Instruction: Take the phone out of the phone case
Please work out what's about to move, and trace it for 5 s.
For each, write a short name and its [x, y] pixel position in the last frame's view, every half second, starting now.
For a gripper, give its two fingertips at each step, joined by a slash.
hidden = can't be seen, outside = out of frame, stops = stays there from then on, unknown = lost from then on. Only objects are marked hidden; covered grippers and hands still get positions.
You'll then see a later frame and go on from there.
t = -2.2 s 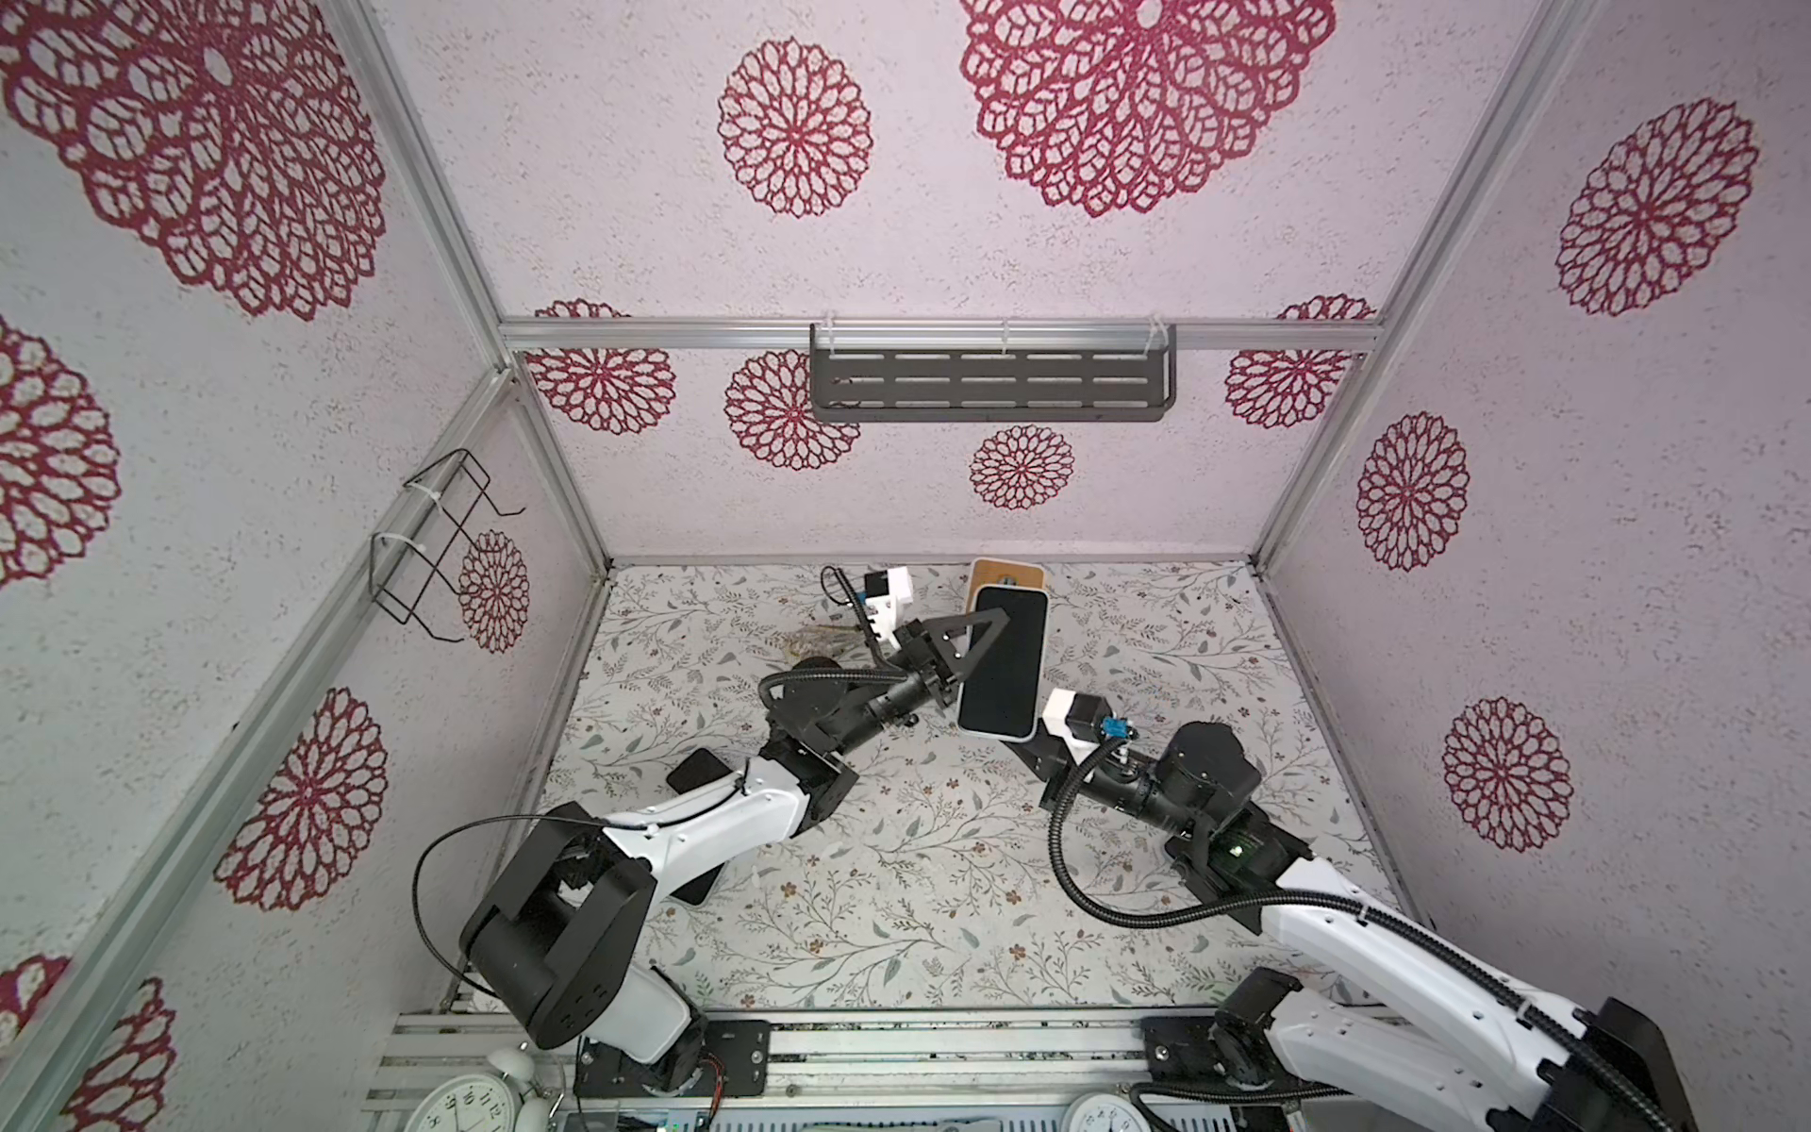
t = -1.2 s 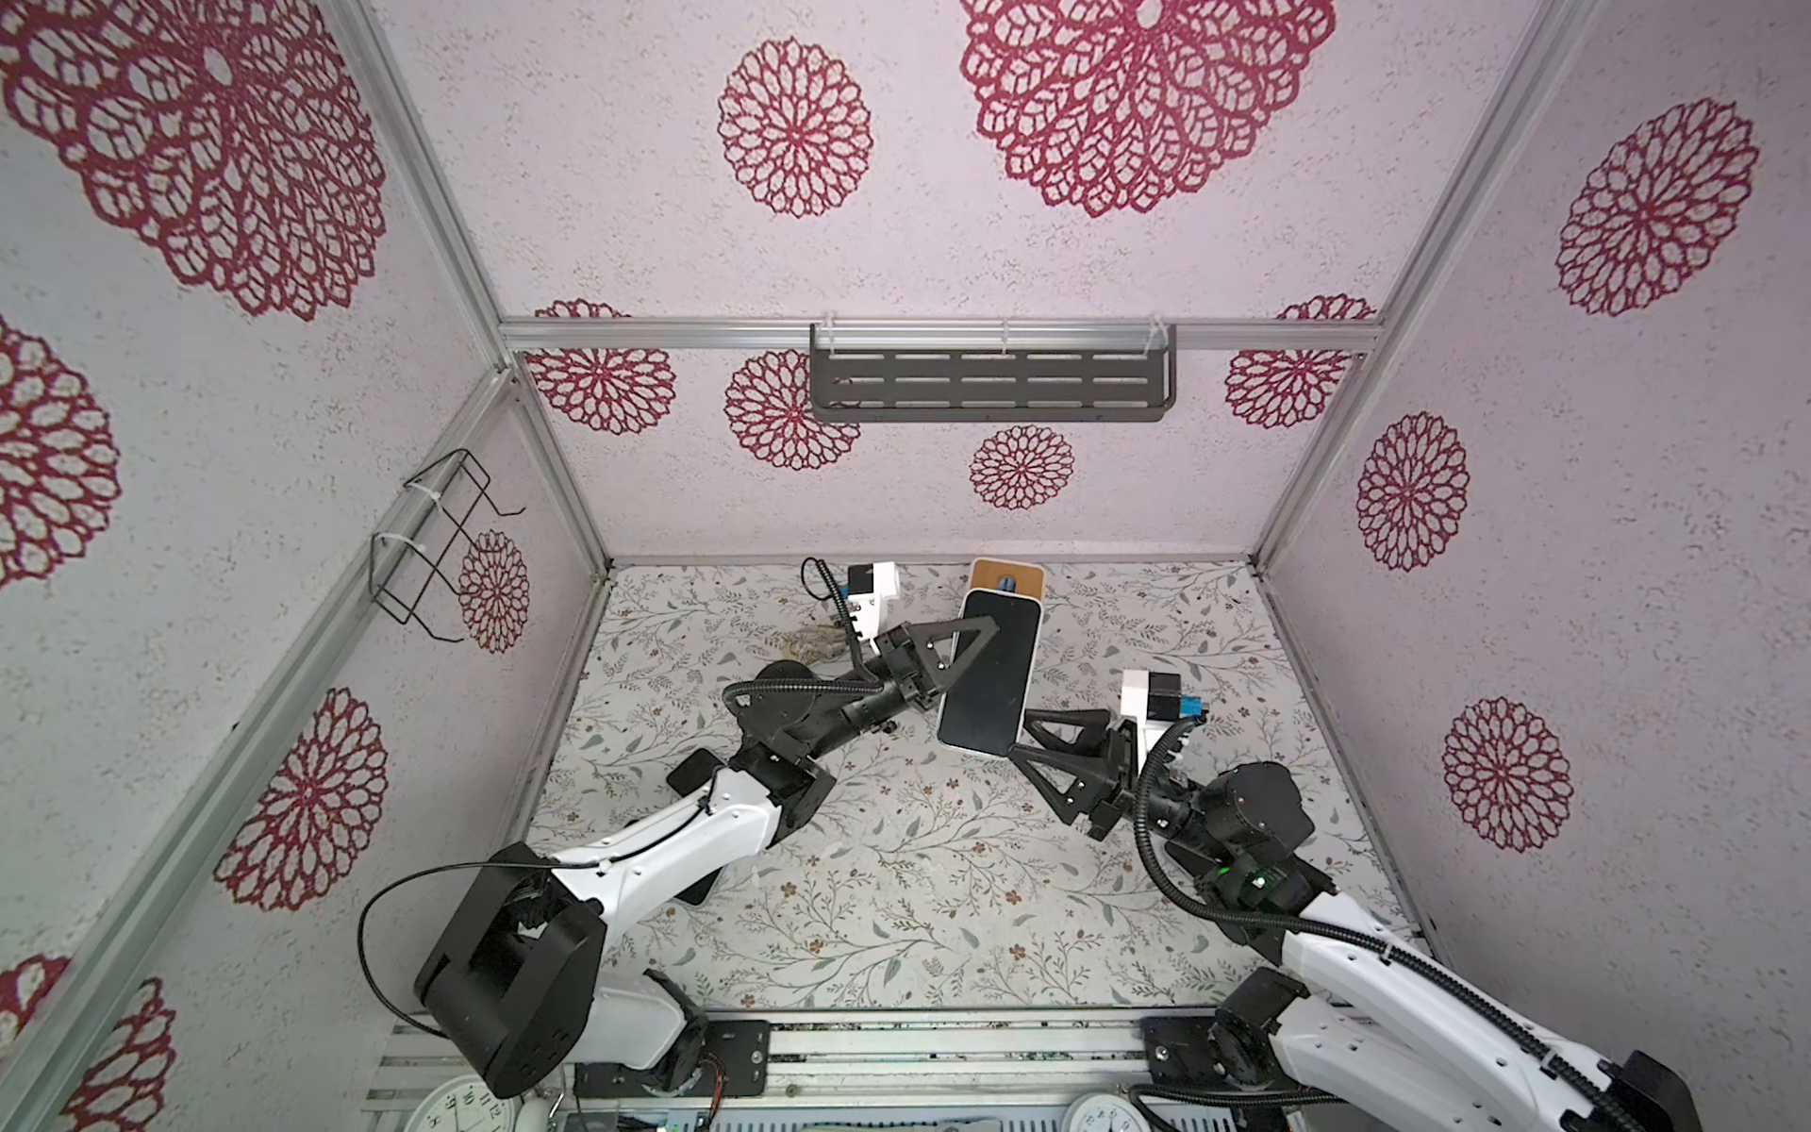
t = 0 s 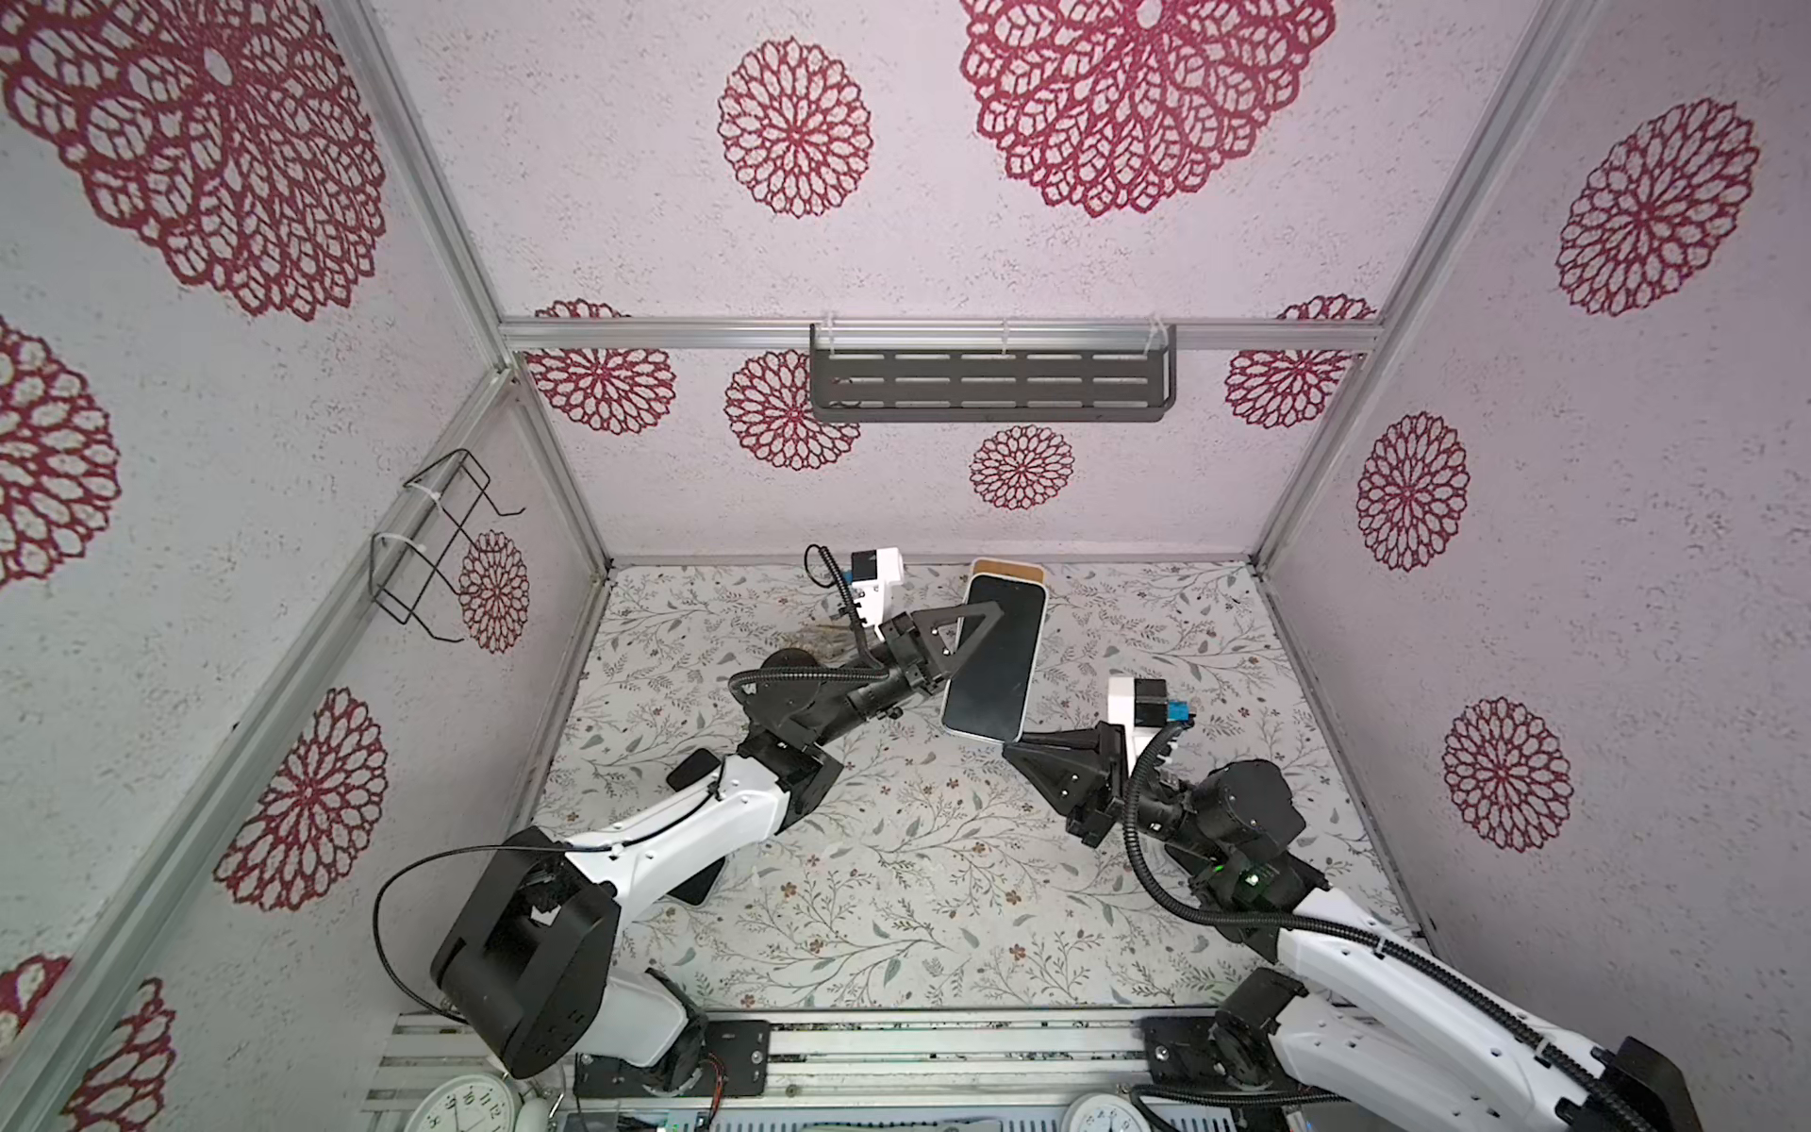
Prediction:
black phone: [993, 659] [1027, 679] [982, 674] [987, 685] [990, 693] [993, 693] [999, 693] [1015, 685] [1026, 690] [985, 651] [979, 653]
light blue phone case: [993, 659] [1027, 679] [982, 674] [987, 685] [990, 693] [993, 693] [999, 693] [1015, 685] [1026, 690] [985, 651] [979, 653]
robot's left gripper: [1000, 614]/[1000, 612] [1031, 631]/[1031, 629] [988, 620]/[989, 622] [997, 644]/[998, 648] [1001, 649]/[1003, 654] [1004, 648]/[1005, 652] [1010, 653]/[1011, 657] [1032, 645]/[1032, 645] [1043, 647]/[1043, 644] [983, 604]/[982, 601] [978, 610]/[977, 607]
robot's right gripper: [1004, 750]/[1005, 742] [1013, 662]/[1014, 660] [1059, 745]/[1068, 700] [990, 795]/[989, 762] [978, 792]/[978, 765] [977, 791]/[977, 770] [977, 783]/[977, 775] [995, 780]/[997, 770] [1023, 711]/[1023, 708] [1036, 759]/[1050, 725] [1004, 749]/[1011, 725]

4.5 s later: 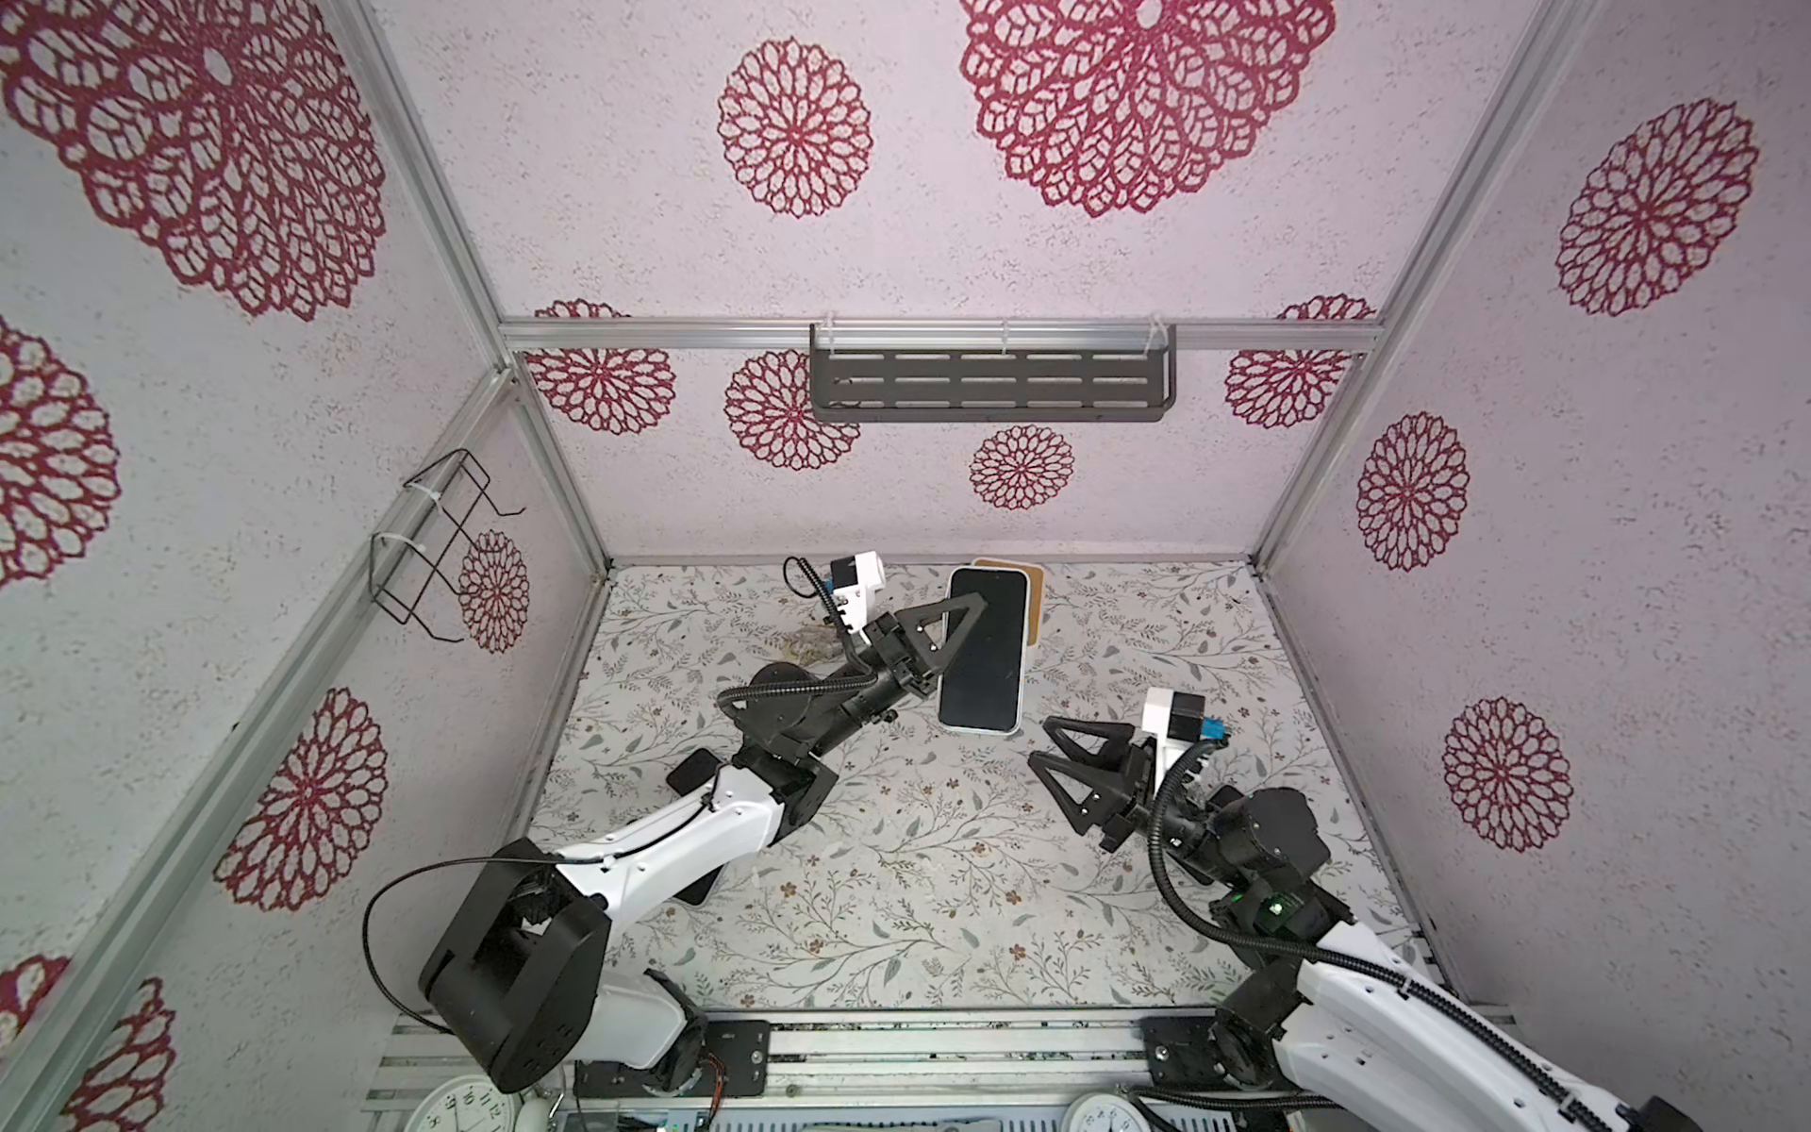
black phone: [982, 648] [979, 654] [982, 654] [981, 649] [1002, 668] [1010, 717] [1024, 775] [1026, 788] [1025, 789] [1023, 794] [995, 816]
light blue phone case: [982, 648] [979, 654] [982, 654] [981, 649] [1002, 668] [1010, 717] [1024, 778] [1028, 790] stops
robot's left gripper: [982, 603]/[981, 601] [978, 610]/[977, 607] [979, 611]/[979, 608] [978, 606]/[977, 604] [1002, 627]/[1001, 625] [990, 692]/[1001, 672] [952, 749]/[996, 732] [992, 791]/[1045, 841] [994, 805]/[1033, 854] [1009, 802]/[1028, 826] [1021, 815]/[1026, 821]
robot's right gripper: [1031, 758]/[1044, 724] [1004, 748]/[1011, 724] [1001, 744]/[1007, 722] [998, 734]/[1005, 714] [1008, 707]/[1010, 701] [1025, 757]/[1025, 757] [1037, 815]/[1039, 815] [1033, 813]/[1035, 814] [1030, 813]/[1032, 814] [1027, 811]/[1029, 812] [1033, 826]/[1035, 827]

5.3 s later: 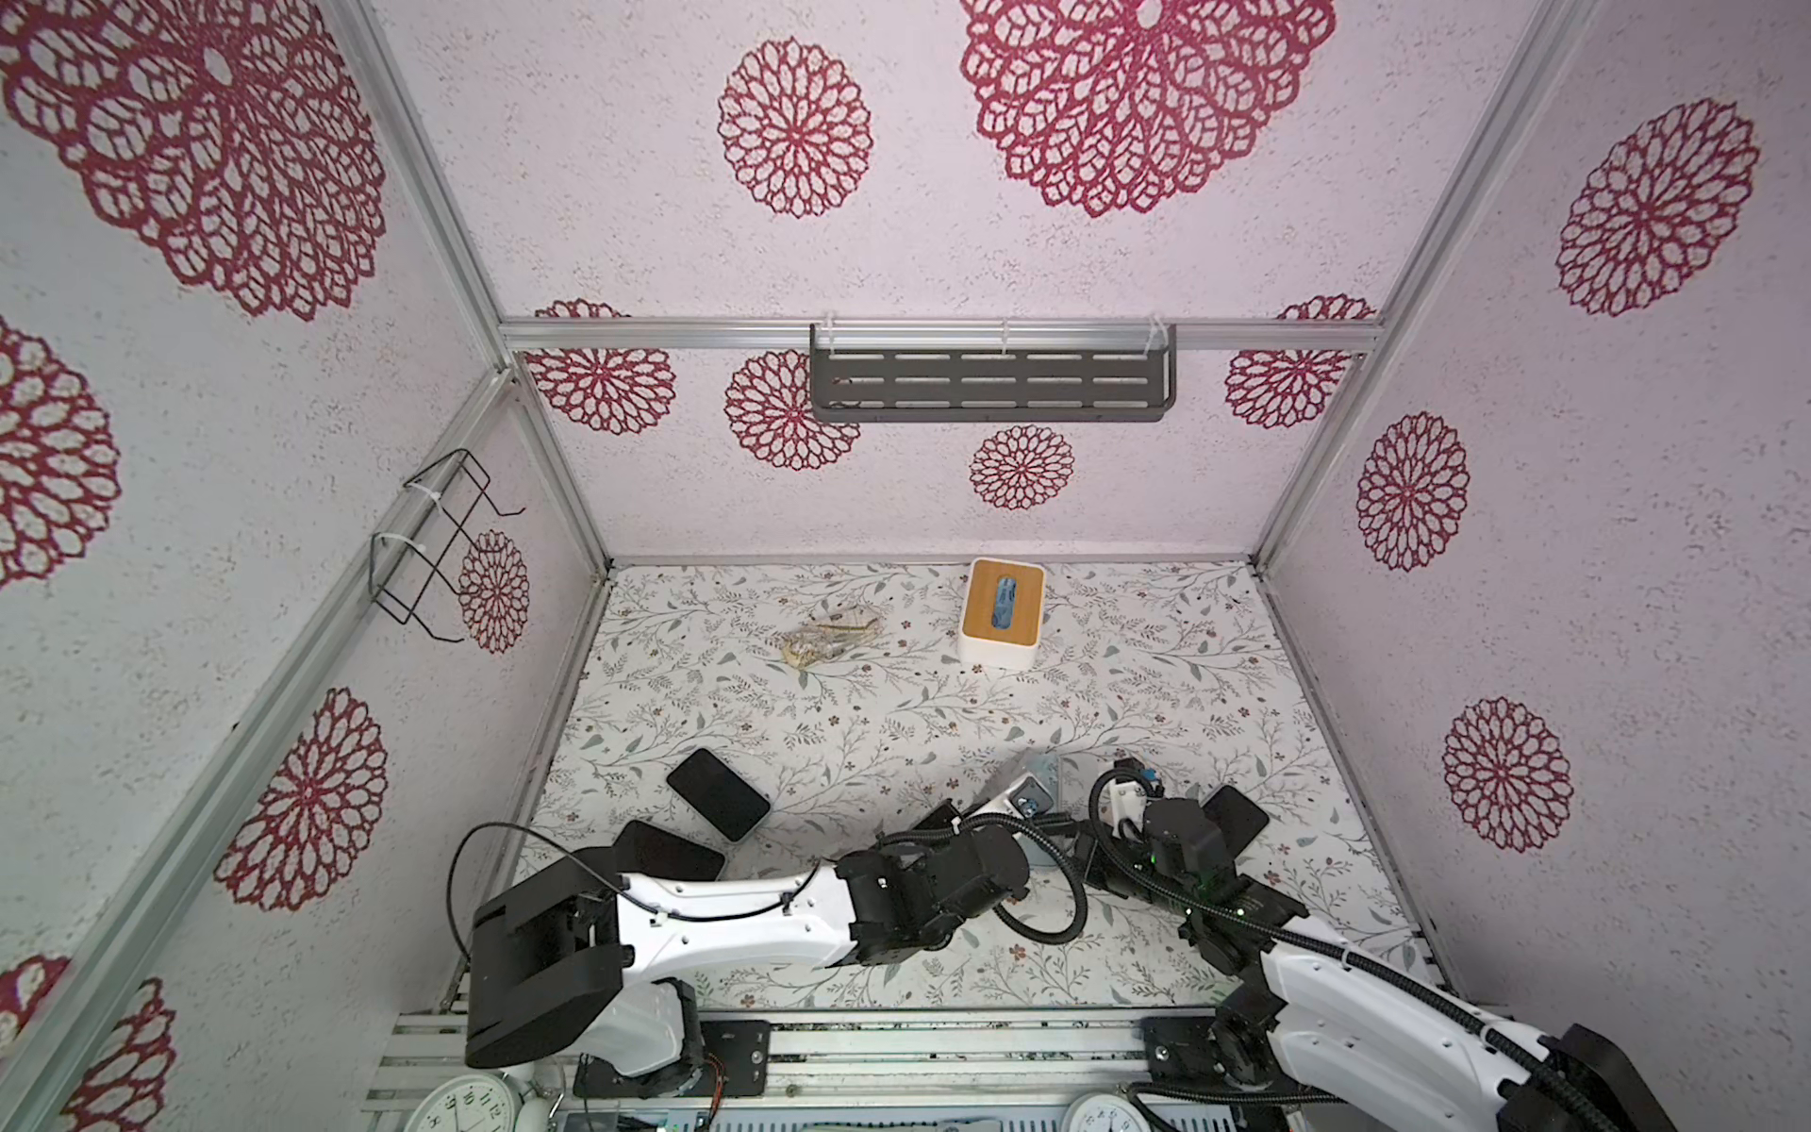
black phone: [925, 838] [910, 825] [913, 833] [908, 833] [868, 832] [843, 832] stops
light blue phone case: [1019, 792] [1021, 807] [1004, 819] [978, 825] [927, 823] [900, 821] stops
robot's left gripper: [986, 803]/[991, 808] [917, 834]/[921, 839] [930, 870]/[941, 886] [891, 842]/[947, 890] [739, 792]/[821, 787] [754, 791]/[834, 788] [810, 772]/[885, 772] [820, 771]/[893, 770] [810, 771]/[884, 768] [812, 773]/[885, 770] [830, 775]/[901, 772]
robot's right gripper: [1040, 835]/[1041, 836] [1037, 843]/[1039, 844] [1016, 851]/[1018, 852] [997, 860]/[999, 861] [929, 842]/[931, 843] [887, 839]/[920, 846] [1127, 760]/[1192, 795] [1184, 824]/[1252, 872] [1174, 822]/[1241, 864] [1179, 813]/[1231, 844] [1153, 821]/[1190, 840]

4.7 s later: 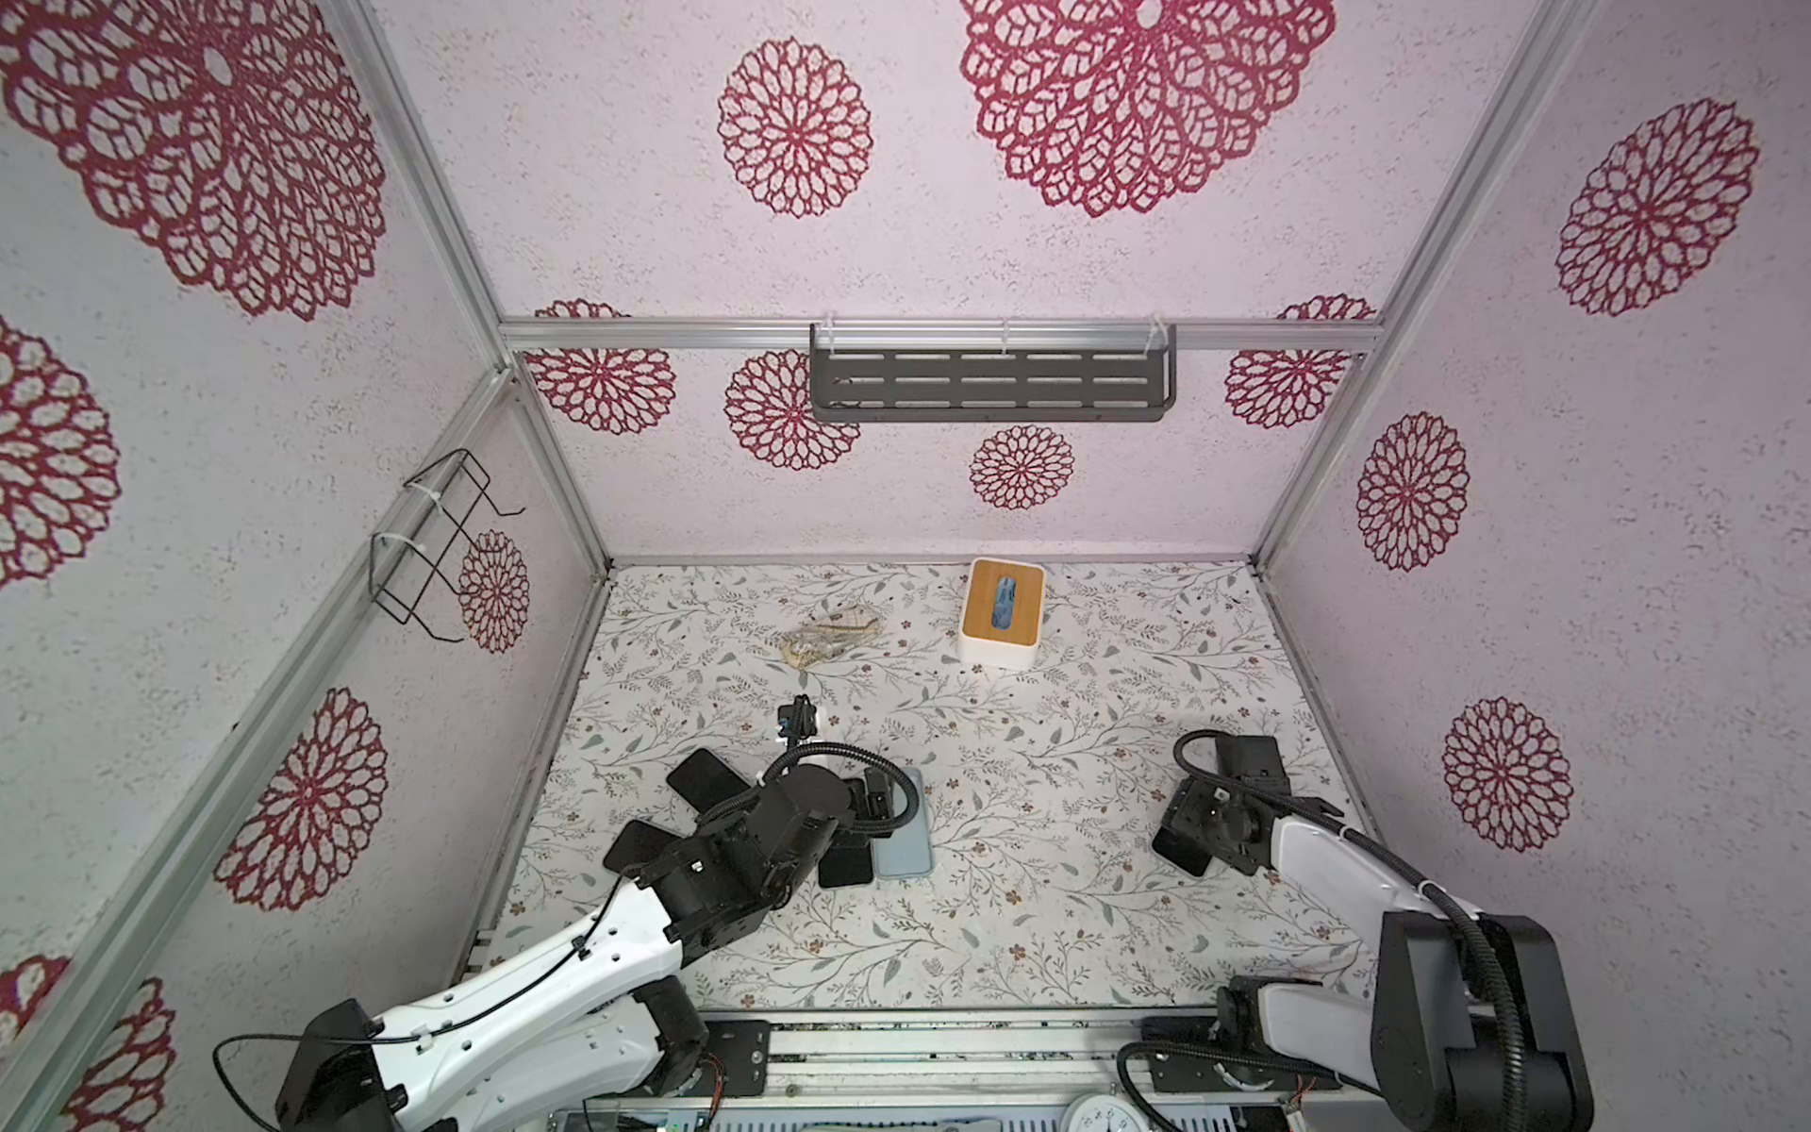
black phone with pale case: [1200, 826] [1170, 822] [1161, 819] [1161, 818] [1145, 815] [1114, 827] [1077, 827] [1038, 830] [1013, 816] [949, 757] [890, 702]
robot's left gripper: [818, 773]/[891, 770] [839, 776]/[909, 773] [845, 777]/[914, 773] [842, 780]/[911, 778] [869, 776]/[933, 773] [905, 781]/[963, 773] [950, 793]/[1001, 779] [989, 797]/[1022, 781] [1012, 790]/[1016, 788] [927, 716]/[931, 714] [846, 684]/[846, 680]
robot's right gripper: [1172, 811]/[1220, 841] [1134, 816]/[1191, 844] [1123, 810]/[1190, 842] [1122, 801]/[1191, 830] [1116, 806]/[1172, 826] [1083, 826]/[1135, 833] [1049, 831]/[1096, 832] [1012, 838]/[1052, 831] [1004, 840]/[1043, 830] [1033, 766]/[1065, 761] [990, 752]/[999, 749]

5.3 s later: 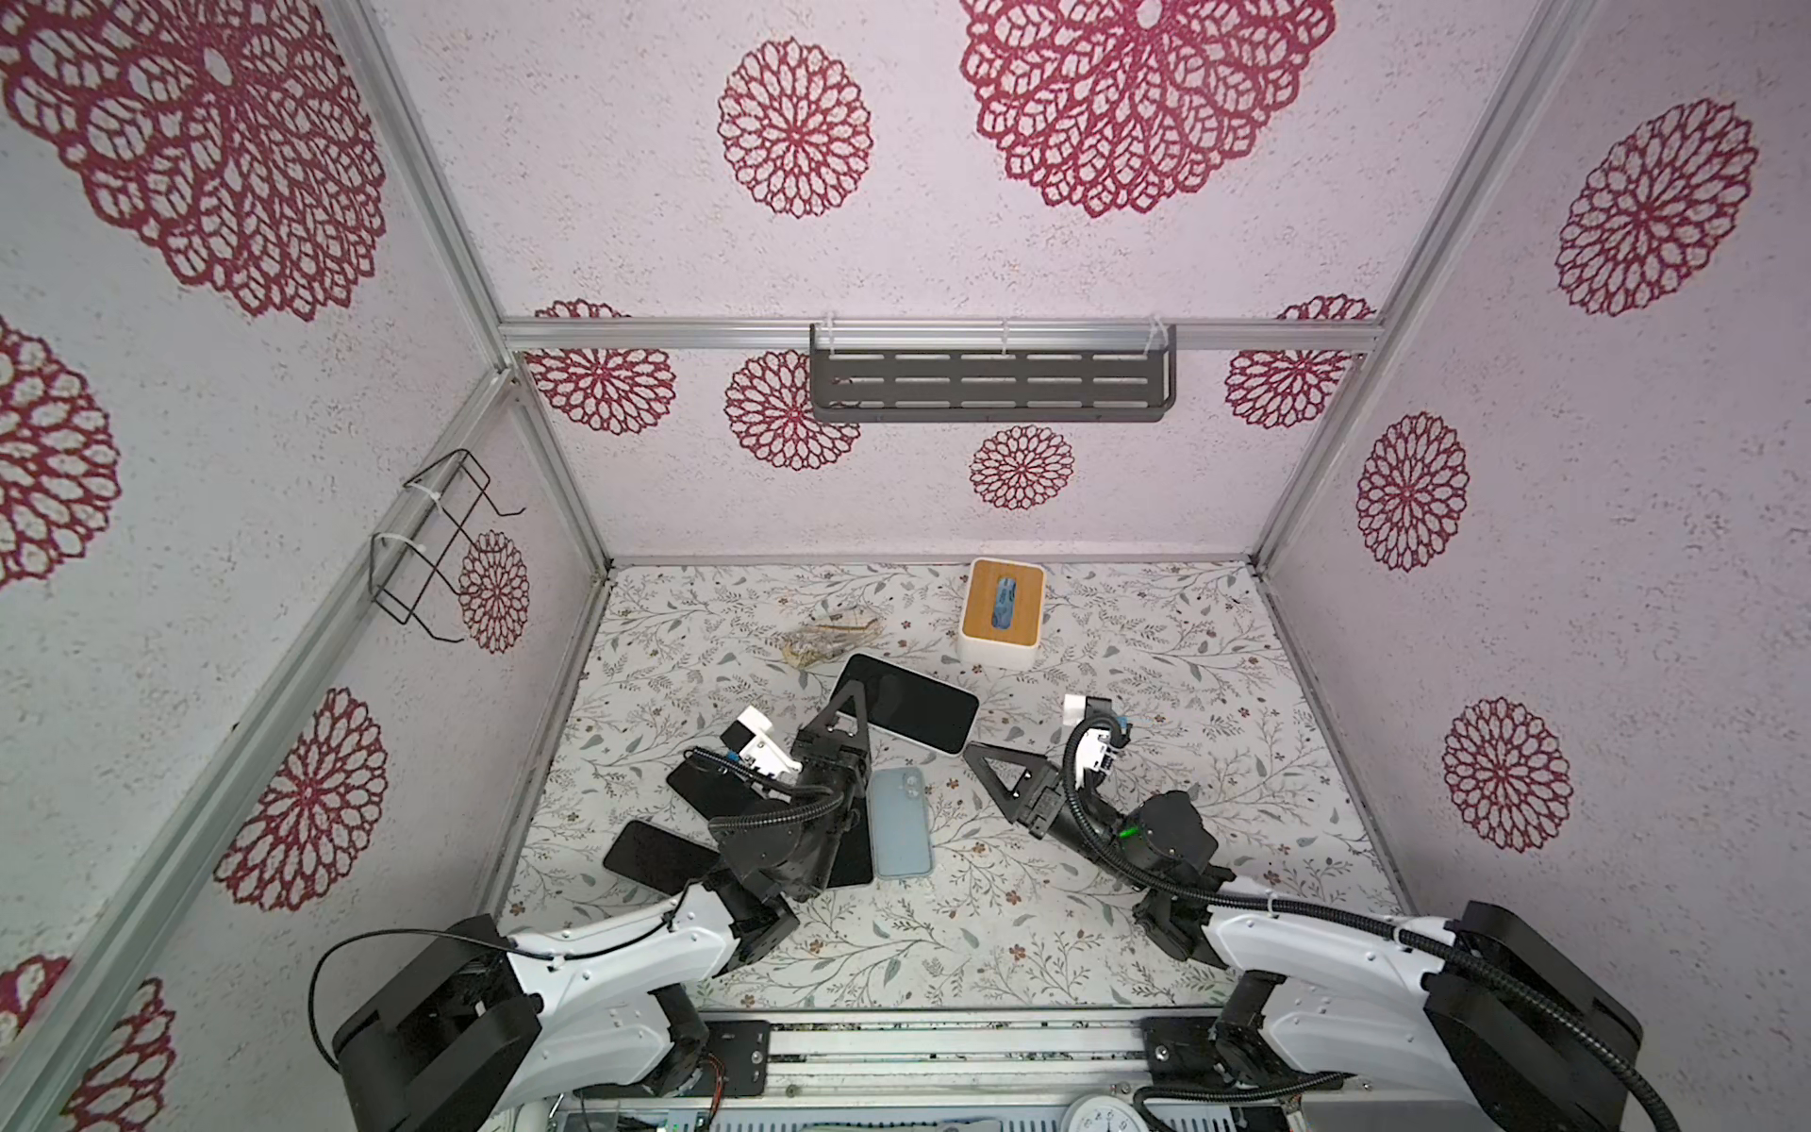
black phone with pale case: [905, 702] [905, 699] [905, 697] [908, 697] [925, 699] [923, 674] [936, 698] [951, 744] [958, 754] stops
robot's left gripper: [860, 689]/[860, 686] [861, 687]/[859, 684] [859, 687]/[858, 683] [859, 686]/[858, 683] [870, 677]/[869, 673] [858, 663]/[858, 659] [944, 633]/[947, 635] [964, 702]/[967, 706] [973, 704]/[975, 709] stops
robot's right gripper: [967, 752]/[972, 748] [956, 741]/[956, 737] [939, 752]/[939, 750] [939, 753]/[939, 752] [966, 766]/[969, 761] [1016, 805]/[1061, 759] [1013, 839]/[1042, 786] [989, 848]/[1000, 793] [977, 852]/[978, 810] [969, 839]/[968, 816] [966, 841]/[966, 830]

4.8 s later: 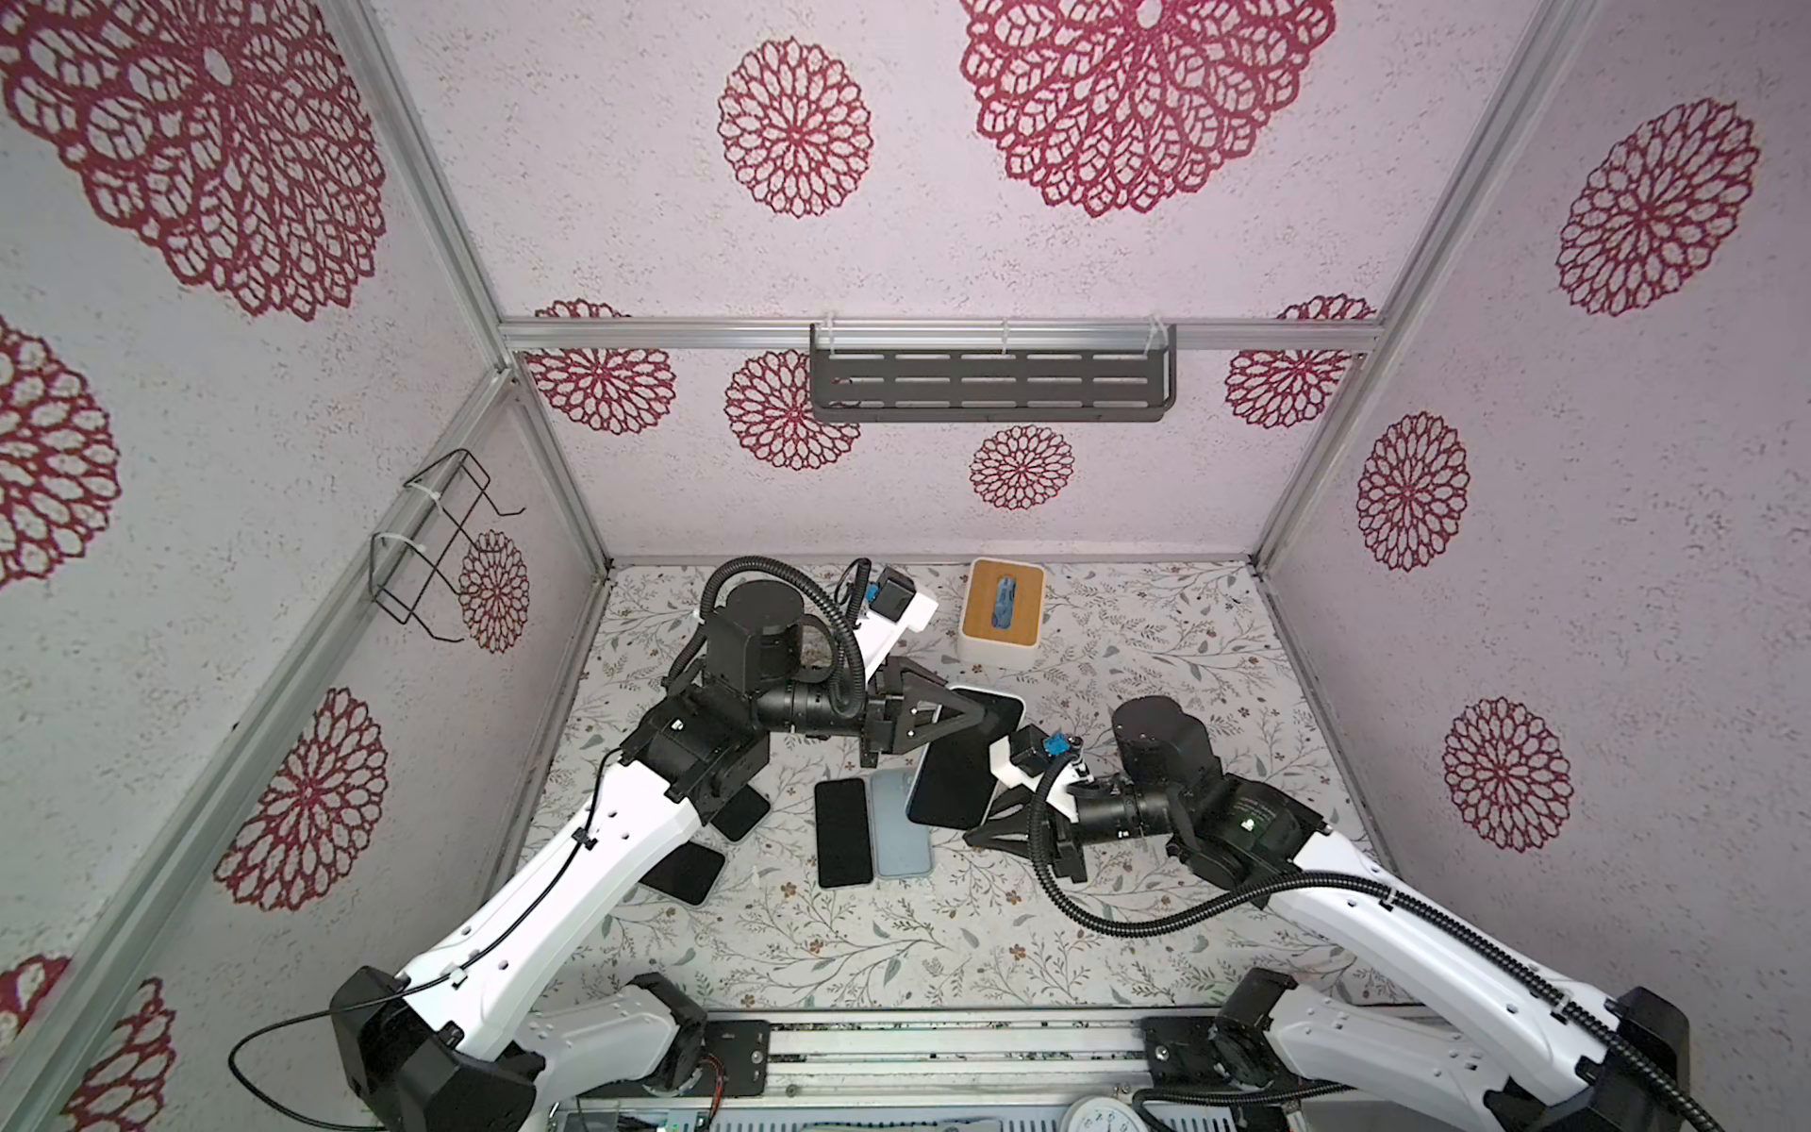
black phone with pale case: [965, 758] [967, 757] [976, 750] [982, 732] [976, 707] [971, 687] [971, 681] stops
robot's left gripper: [979, 707]/[981, 712] [981, 710]/[983, 716] [997, 698]/[999, 702] [988, 675]/[990, 679] [957, 632]/[959, 630] stops
robot's right gripper: [967, 839]/[966, 827] [965, 841]/[965, 832] [971, 817]/[972, 807] [1003, 823]/[1021, 766] [1007, 777]/[1034, 752] [1010, 764]/[1026, 751] [1011, 758]/[1024, 745] [1009, 757]/[1021, 747] [1011, 752]/[1020, 742] stops

